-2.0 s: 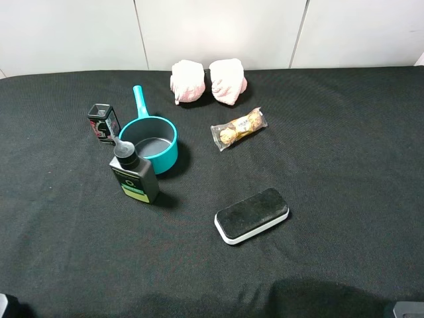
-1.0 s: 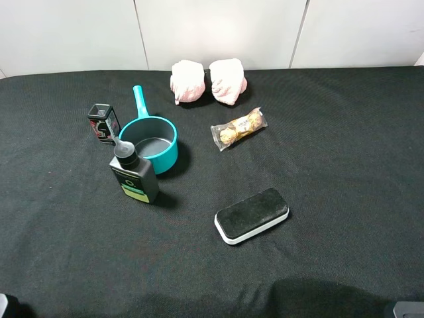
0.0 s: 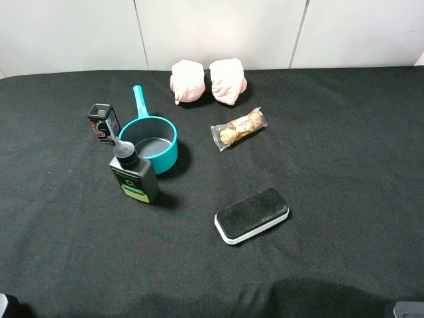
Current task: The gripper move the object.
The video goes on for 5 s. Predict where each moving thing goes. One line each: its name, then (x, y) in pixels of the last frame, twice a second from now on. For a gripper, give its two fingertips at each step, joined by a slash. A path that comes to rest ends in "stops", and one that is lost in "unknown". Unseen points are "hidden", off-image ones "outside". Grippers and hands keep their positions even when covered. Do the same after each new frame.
black robot gripper: outside outside outside outside (385, 89)/(423, 83) (369, 82)/(416, 76) (335, 98)/(387, 86) (315, 118)/(362, 99) (302, 140)/(338, 112) (291, 161)/(317, 126) (291, 177)/(307, 136)

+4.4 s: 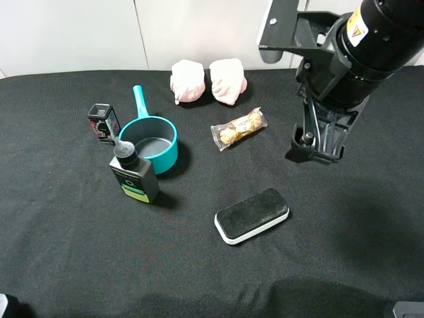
black robot gripper: (291, 159)/(318, 125) (291, 175)/(308, 135) (291, 192)/(298, 145) (292, 203)/(291, 154) (290, 217)/(280, 168) (281, 225)/(264, 179) (277, 231)/(258, 184) (274, 236)/(252, 189) (269, 237)/(247, 191) (267, 239)/(245, 193) (267, 241)/(244, 195)

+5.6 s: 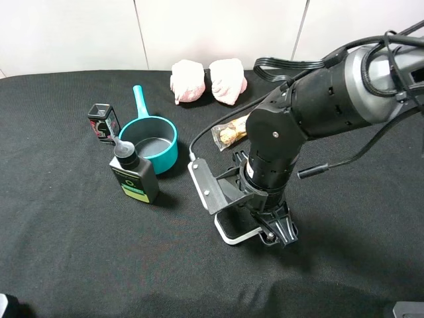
black and white board eraser: (252, 216) (252, 216) (252, 216) (252, 216) (252, 216) (251, 216) (251, 216) (254, 208) (262, 191) (274, 171) (309, 142)
black robot gripper: (266, 243)/(243, 197) (266, 243)/(242, 198) (264, 244)/(241, 198) (263, 244)/(240, 198) (262, 242)/(241, 199) (261, 239)/(242, 201) (259, 236)/(244, 203) (261, 227)/(248, 196) (268, 213)/(257, 177) (278, 195)/(271, 157) (302, 160)/(311, 130)

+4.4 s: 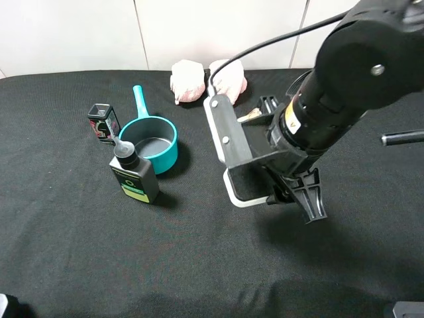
black and white board eraser: (268, 177) (302, 148) (336, 119) (371, 112) (403, 131) (409, 128) (393, 100) (367, 84) (340, 76) (320, 82) (305, 87)
black robot gripper: (274, 201)/(264, 162) (297, 167)/(303, 135) (321, 133)/(342, 108) (347, 120)/(382, 103) (373, 135)/(414, 122) (379, 131)/(419, 119) (367, 103)/(408, 94) (345, 88)/(382, 81) (322, 81)/(354, 76) (303, 85)/(333, 81) (289, 90)/(318, 85)

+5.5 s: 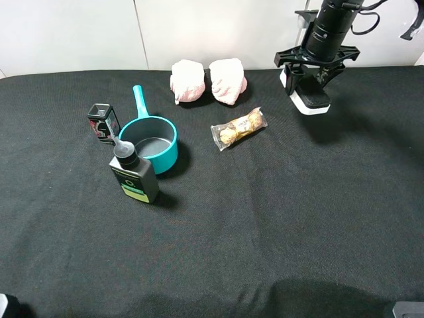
black and white board eraser: (305, 89) (304, 100) (302, 107) (300, 111) (298, 114) stops
black robot gripper: (289, 93)/(319, 87) (288, 104)/(316, 98) (286, 111)/(314, 106) (284, 114)/(311, 109) (283, 118)/(310, 113) (282, 120)/(312, 113) (281, 121)/(314, 112) (280, 122)/(316, 112) (279, 104)/(318, 97) (306, 76)/(342, 72) (376, 69)/(401, 67)

